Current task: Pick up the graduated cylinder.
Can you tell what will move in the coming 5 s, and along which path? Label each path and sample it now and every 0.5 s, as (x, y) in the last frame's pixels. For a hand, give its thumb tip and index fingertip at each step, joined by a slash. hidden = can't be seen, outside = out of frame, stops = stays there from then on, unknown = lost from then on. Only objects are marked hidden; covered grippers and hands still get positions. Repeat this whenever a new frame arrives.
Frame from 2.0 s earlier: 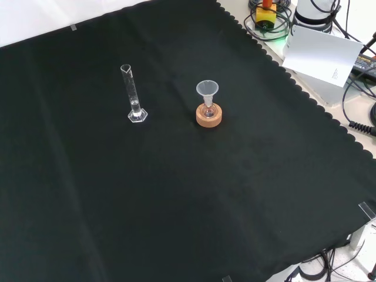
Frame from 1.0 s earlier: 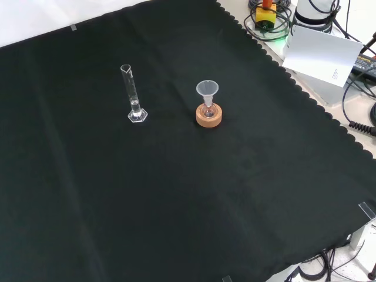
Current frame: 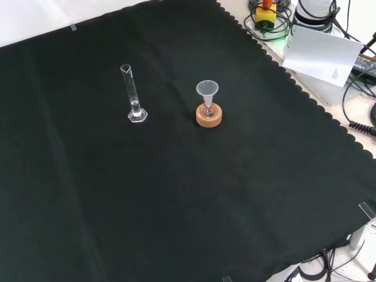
white and black robot hand: outside outside (139, 31)/(103, 23) (142, 43)/(107, 37) (145, 58)/(111, 55) (145, 68)/(113, 66) (145, 74)/(112, 72) (145, 80)/(112, 79) (144, 86)/(112, 85) (144, 90)/(112, 89) (145, 93)/(114, 93)

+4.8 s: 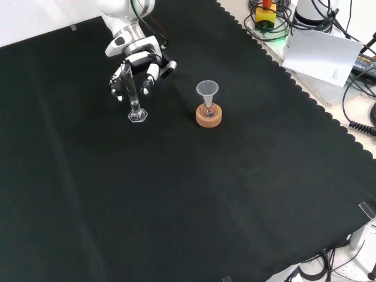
clear glass graduated cylinder: (133, 95) (133, 95) (133, 95) (133, 95) (134, 95) (133, 94) (133, 94) (134, 93) (135, 88) (137, 73) (151, 54)
white and black robot hand: (145, 92)/(113, 92) (145, 94)/(114, 95) (145, 96)/(116, 97) (144, 96)/(118, 97) (143, 96)/(118, 98) (141, 95)/(118, 98) (140, 93)/(119, 95) (140, 92)/(122, 96) (141, 90)/(126, 93) (144, 76)/(128, 79) (159, 58)/(142, 58)

